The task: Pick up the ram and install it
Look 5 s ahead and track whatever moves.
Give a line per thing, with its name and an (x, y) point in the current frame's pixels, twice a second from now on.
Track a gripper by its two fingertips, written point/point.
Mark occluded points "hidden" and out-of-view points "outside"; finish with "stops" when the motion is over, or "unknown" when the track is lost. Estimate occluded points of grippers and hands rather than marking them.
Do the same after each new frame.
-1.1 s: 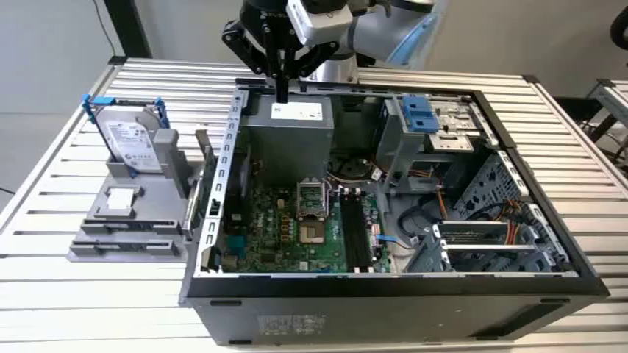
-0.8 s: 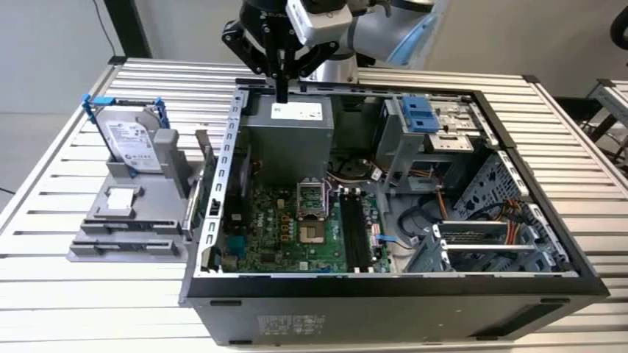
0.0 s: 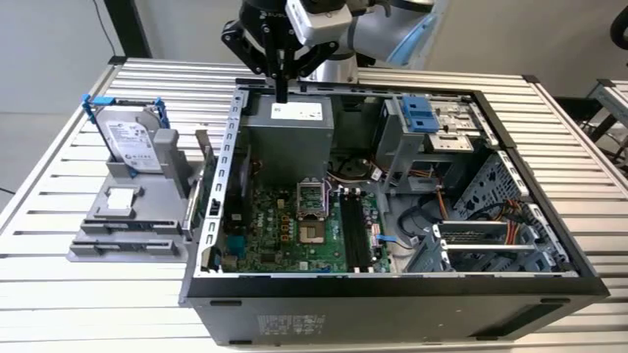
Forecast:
gripper: (283, 99)/(283, 99) (281, 99)/(281, 99) (273, 99)/(273, 99) (264, 98)/(264, 98) (255, 98)/(255, 98) (244, 98)/(244, 98) (234, 98)/(234, 98) (221, 97)/(221, 97) (207, 97)/(207, 97) (191, 96)/(191, 96) (175, 96)/(175, 96)

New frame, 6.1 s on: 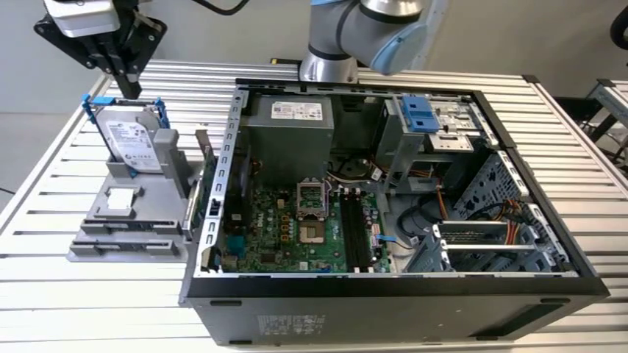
gripper: (136, 95)/(136, 95) (120, 94)/(120, 94) (110, 94)/(110, 94) (103, 94)/(103, 94) (99, 93)/(99, 93) (97, 95)/(97, 95) (91, 102)/(91, 102) (85, 111)/(85, 111) (78, 121)/(78, 121) (71, 131)/(71, 131) (65, 140)/(65, 140)

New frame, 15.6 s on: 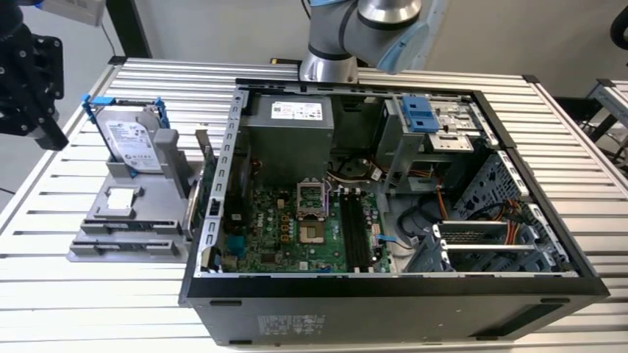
gripper: (56, 145)/(56, 145) (57, 146)/(57, 146) (58, 147)/(58, 147) (58, 147)/(58, 147) (58, 147)/(58, 147) (68, 111)/(31, 170) (69, 111)/(31, 170) (69, 112)/(32, 170) (71, 117)/(38, 175) (75, 123)/(44, 181) (79, 130)/(49, 188)

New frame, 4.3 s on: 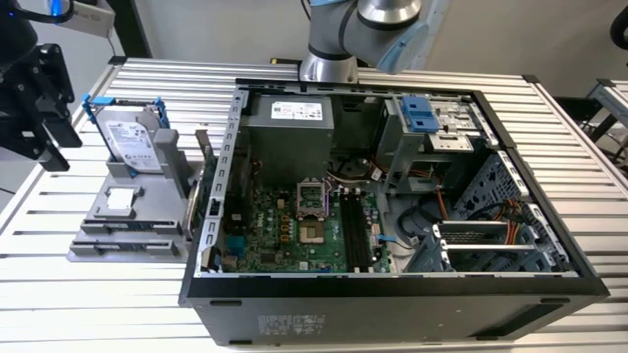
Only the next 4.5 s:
gripper: (73, 121)/(42, 179) (77, 127)/(47, 185) (80, 134)/(51, 193) (83, 143)/(54, 202) (86, 149)/(59, 208) (90, 154)/(63, 213) (93, 159)/(67, 218) (96, 163)/(70, 221) (99, 168)/(73, 226) (102, 173)/(76, 231)

